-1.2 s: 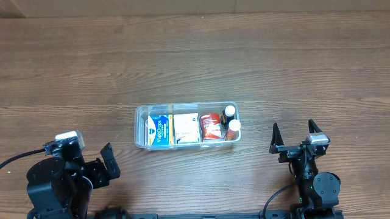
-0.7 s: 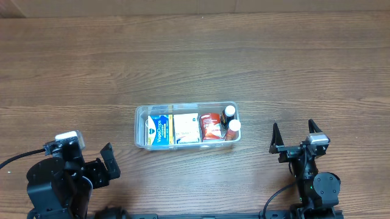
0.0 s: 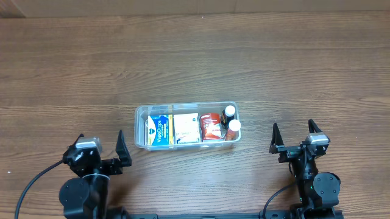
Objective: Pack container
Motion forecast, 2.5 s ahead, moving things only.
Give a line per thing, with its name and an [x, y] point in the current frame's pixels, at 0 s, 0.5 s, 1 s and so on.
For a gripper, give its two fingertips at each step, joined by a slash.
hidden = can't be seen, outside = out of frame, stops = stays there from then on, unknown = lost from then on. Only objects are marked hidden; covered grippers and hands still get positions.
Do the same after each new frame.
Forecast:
robot's left gripper: [83, 137]/[120, 133] [90, 128]/[124, 125] [96, 130]/[129, 128] stops

